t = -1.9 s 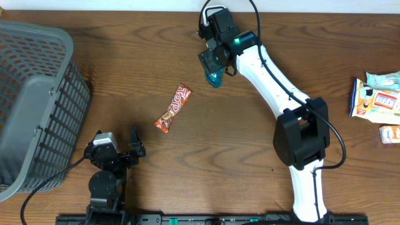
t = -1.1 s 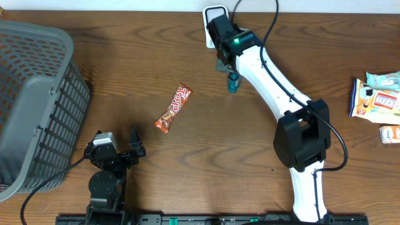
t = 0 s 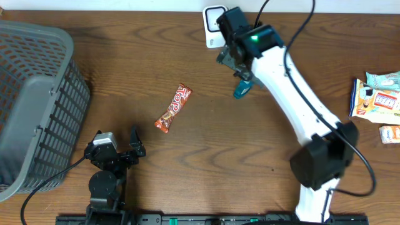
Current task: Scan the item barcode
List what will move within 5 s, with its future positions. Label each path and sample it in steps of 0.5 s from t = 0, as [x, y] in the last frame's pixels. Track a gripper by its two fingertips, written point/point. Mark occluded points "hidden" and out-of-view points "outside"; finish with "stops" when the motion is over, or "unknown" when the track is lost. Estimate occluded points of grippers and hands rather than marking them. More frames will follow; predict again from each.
blue mouthwash bottle: [246, 81] [246, 81] [246, 81] [244, 80] [245, 81] [244, 80] [242, 79] [240, 77] [236, 76] [235, 75] [227, 73]
robot's right gripper: [231, 58]/[258, 75] [241, 55]/[276, 47] [266, 68]/[282, 39] [254, 79]/[261, 52] [250, 80]/[253, 52] [248, 84]/[249, 57] [243, 85]/[243, 60] [240, 80]/[240, 69] [239, 83]/[241, 70] [233, 86]/[240, 65] [226, 82]/[233, 60]

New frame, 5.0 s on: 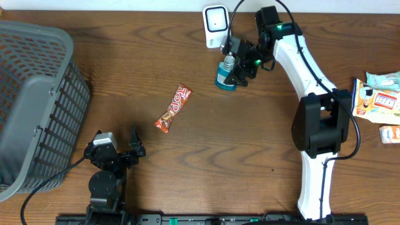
blue mouthwash bottle: [226, 73] [227, 74] [227, 72] [227, 71] hidden hidden [229, 19] [219, 11] [225, 11] [268, 19] [315, 48]
robot's right gripper: [225, 81]/[233, 59] [220, 67]/[231, 45] [217, 69]/[225, 54] [219, 64]/[223, 58] [229, 56]/[234, 48] [210, 19]/[217, 11] [212, 11]/[219, 5] [204, 5]/outside [209, 5]/outside [256, 9]/[260, 4] [296, 36]/[302, 31]

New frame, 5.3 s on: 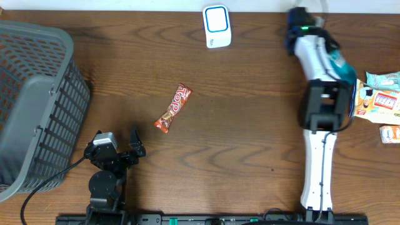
blue mouthwash bottle: [340, 66] hidden [361, 84] [361, 84] hidden hidden [361, 84] stops
yellow snack bag: [377, 102] [379, 119] [379, 119] hidden hidden [379, 119] stops
robot's right gripper: [333, 51]/[341, 47] [341, 48]/[373, 48] outside outside/[310, 2] [238, 12]/[269, 10] [230, 22]/[262, 19] [221, 30]/[253, 23] [203, 58]/[233, 50] [202, 92]/[229, 85] [195, 99]/[221, 91] [195, 102]/[221, 93]

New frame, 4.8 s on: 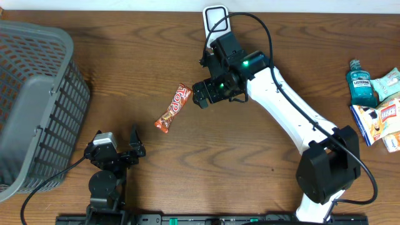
red candy bar: [174, 108] [174, 108] [174, 108] [174, 108] [175, 113] [188, 122] [196, 129] [202, 134] [209, 140] [216, 145] [203, 135]
robot's right gripper: [195, 100]/[221, 91] [195, 111]/[220, 102] [178, 113]/[202, 102] [161, 109]/[181, 102] [164, 110]/[175, 109] [179, 116]/[192, 114] [183, 119]/[202, 116] [187, 129]/[200, 126] [205, 134]/[220, 128] [212, 143]/[212, 143] [196, 133]/[196, 133]

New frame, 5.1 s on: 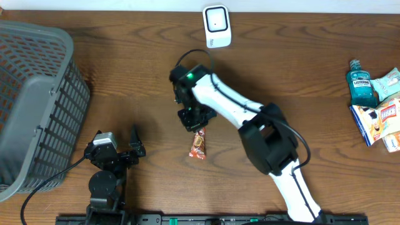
red candy bar: [199, 133] [194, 128] [194, 128] [194, 127] [196, 125] [196, 122] [192, 114] [191, 113] [198, 116] [208, 88] [219, 60]
robot's right gripper: [195, 130]/[195, 130] [196, 115]/[197, 115] [189, 128]/[201, 122] [195, 129]/[198, 127] [197, 127]/[197, 127] [194, 119]/[194, 119] [187, 111]/[187, 111] [188, 113]/[188, 113] [194, 125]/[194, 125] [205, 119]/[205, 119] [219, 61]/[219, 61]

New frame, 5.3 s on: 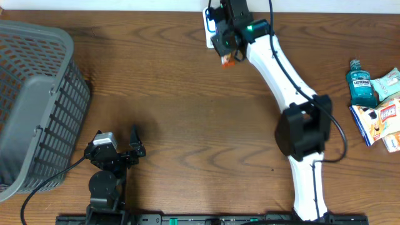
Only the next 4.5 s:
red candy bar: [225, 43] [225, 41] [282, 53] [333, 74] stops
robot's right gripper: [221, 39]/[221, 39] [222, 40]/[222, 40] [274, 46]/[274, 46] [337, 70]/[340, 71] [343, 45]/[375, 53] [335, 1]/[373, 13] [324, 33]/[366, 41] [338, 54]/[388, 57] [320, 138]/[365, 140] [311, 152]/[354, 152]

